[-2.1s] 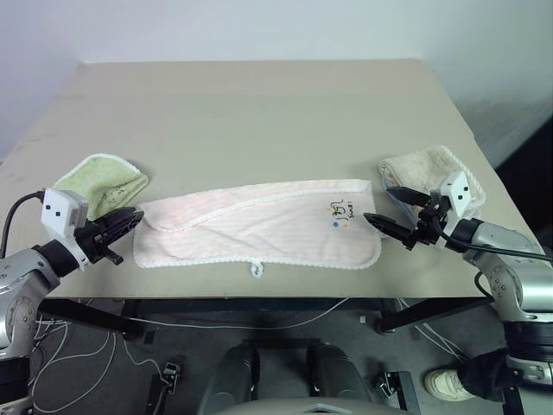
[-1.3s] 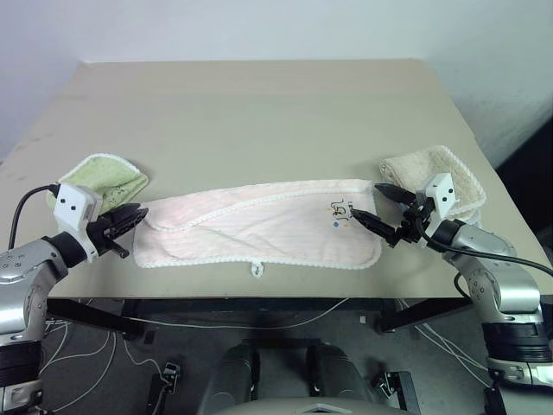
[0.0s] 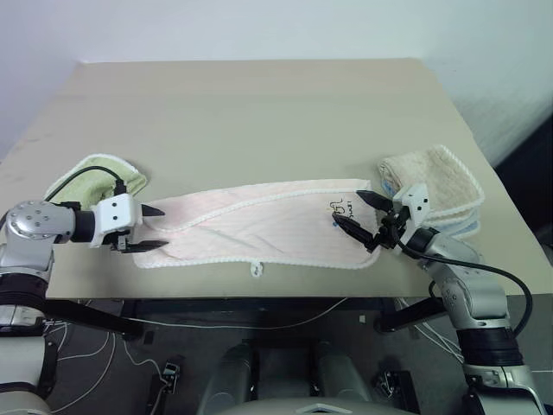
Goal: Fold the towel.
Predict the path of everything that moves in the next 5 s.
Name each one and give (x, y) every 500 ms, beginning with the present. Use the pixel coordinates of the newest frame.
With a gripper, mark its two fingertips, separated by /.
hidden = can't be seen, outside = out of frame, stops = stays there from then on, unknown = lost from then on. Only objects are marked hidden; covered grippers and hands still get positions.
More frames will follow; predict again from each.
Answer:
pink towel: (260, 227) (260, 226) (258, 224) (260, 222) (260, 222) (259, 221) (258, 220) (259, 220) (259, 220) (249, 203) (239, 185)
left gripper: (166, 214)/(169, 243) (173, 218)/(175, 229) (162, 213)/(169, 219) (165, 212)/(172, 221) (168, 209)/(174, 218) (162, 197)/(168, 202) (157, 188)/(163, 193) (160, 195)/(166, 200) (160, 199)/(167, 203) (143, 198)/(150, 202) (126, 196)/(133, 201)
right gripper: (332, 214)/(355, 192) (336, 212)/(362, 189) (341, 210)/(366, 183) (342, 205)/(362, 173) (340, 211)/(360, 177) (341, 209)/(361, 176) (346, 200)/(364, 166) (353, 191)/(363, 166) (353, 180)/(353, 176) (370, 184)/(371, 180) (387, 187)/(388, 183)

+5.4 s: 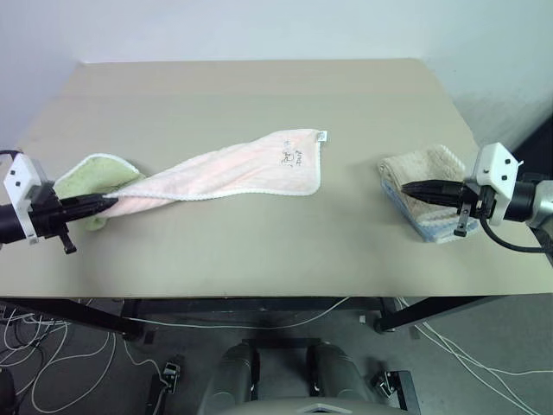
pink towel: (232, 170) (236, 170) (235, 170) (235, 170) (235, 170) (235, 170) (232, 171) (231, 171) (234, 170) (229, 163) (239, 112)
left gripper: (112, 195)/(119, 200) (130, 189)/(139, 195) (140, 188)/(149, 193) (142, 188)/(152, 194) (144, 188)/(154, 194) (144, 188)/(154, 194) (145, 190)/(154, 195) (145, 191)/(154, 196) (142, 191)/(151, 195) (124, 143)/(131, 147) (103, 70)/(110, 75)
right gripper: (401, 190)/(402, 186) (315, 198)/(322, 172) (305, 203)/(307, 172) (303, 197)/(301, 167) (302, 192)/(298, 163) (314, 190)/(308, 163) (308, 190)/(303, 172) (306, 186)/(304, 180) (317, 184)/(314, 180) (368, 108)/(367, 104) (391, 54)/(392, 49)

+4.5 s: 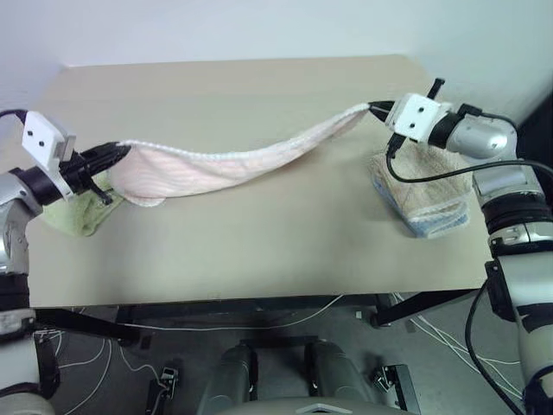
pink towel: (229, 163) (239, 112) (224, 163) (228, 175) (233, 175) (237, 175) (239, 175) (238, 175) (233, 175) (233, 175) (237, 154)
left gripper: (124, 143)/(131, 147) (103, 70)/(110, 75) (103, 159)/(112, 164) (119, 173)/(129, 179) (137, 175)/(147, 180) (145, 186)/(156, 190) (146, 187)/(156, 191) (147, 187)/(157, 191) (148, 187)/(159, 192) (148, 188)/(158, 193) (119, 142)/(128, 146)
right gripper: (368, 108)/(367, 104) (391, 54)/(392, 49) (399, 147)/(400, 142) (339, 192)/(340, 177) (306, 207)/(304, 173) (306, 197)/(302, 165) (317, 195)/(310, 164) (318, 194)/(311, 163) (310, 190)/(304, 170) (312, 185)/(309, 178) (367, 90)/(367, 85)

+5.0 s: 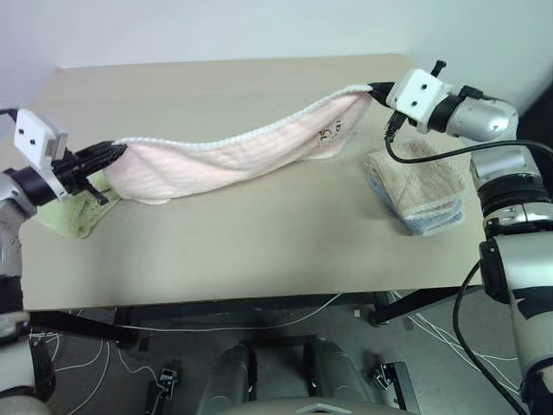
pink towel: (237, 154) (242, 124) (247, 178) (252, 213) (251, 203) (260, 202) stops
left gripper: (119, 142)/(128, 146) (118, 84)/(126, 89) (107, 158)/(118, 164) (117, 228)/(126, 234) (123, 203)/(132, 209) (166, 170)/(172, 176) (166, 170)/(172, 175) (155, 157)/(172, 170) (141, 137)/(172, 160) (153, 137)/(180, 164) (204, 177)/(221, 208)
right gripper: (367, 90)/(367, 85) (385, 59)/(385, 54) (389, 147)/(391, 140) (397, 216)/(398, 208) (391, 195)/(396, 188) (374, 184)/(378, 178) (371, 185)/(375, 180) (368, 180)/(379, 162) (362, 178)/(382, 146) (344, 200)/(363, 186) (354, 215)/(357, 215)

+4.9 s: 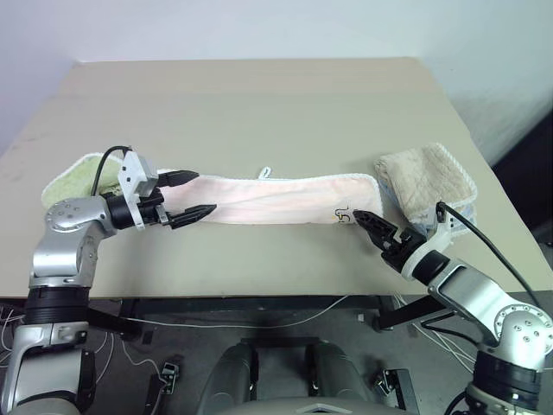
pink towel: (260, 199) (257, 200) (257, 201) (263, 201) (252, 201) (241, 201) (235, 201) stops
left gripper: (200, 175)/(217, 206) (219, 184)/(237, 215) (220, 191)/(239, 221) (224, 195)/(242, 225) (228, 198)/(248, 227) (233, 201)/(253, 230) (233, 204)/(254, 232) (219, 213)/(243, 235) (204, 222)/(231, 238) (190, 229)/(219, 235) (170, 221)/(182, 212)
right gripper: (353, 212)/(358, 218) (360, 230)/(354, 203) (358, 225)/(355, 201) (364, 212)/(362, 205) (326, 213)/(327, 208) (287, 215)/(293, 212) (263, 211)/(271, 208) (262, 201)/(269, 195) (260, 190)/(267, 182) (253, 200)/(259, 189) (261, 165)/(268, 153)

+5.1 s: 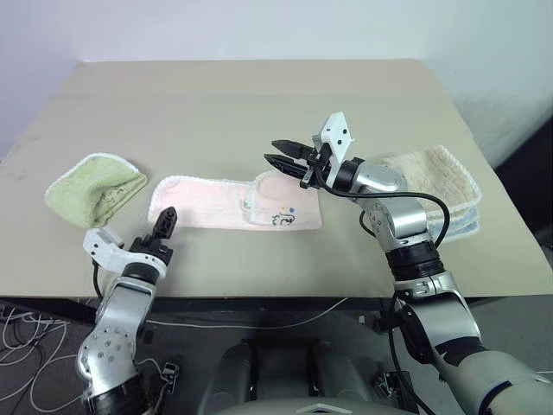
pink towel: (236, 202) (238, 201) (231, 199) (213, 192) (247, 197) (254, 201) (255, 201) (255, 201) (252, 200) stops
left gripper: (166, 219)/(173, 207) (158, 209)/(163, 194) (147, 205)/(151, 201) (136, 177)/(142, 174) (252, 183)/(260, 185) (281, 198)/(295, 207) (272, 189)/(296, 206) (237, 171)/(257, 179) (219, 188)/(224, 189) (203, 178)/(207, 176) (223, 190)/(227, 189)
right gripper: (264, 156)/(271, 143) (269, 162)/(276, 150) (273, 168)/(281, 158) (279, 166)/(288, 156) (303, 151)/(313, 144) (313, 145)/(324, 139) (312, 148)/(323, 141) (291, 172)/(299, 167) (268, 201)/(273, 198) (274, 192)/(279, 190) (278, 183)/(283, 180)

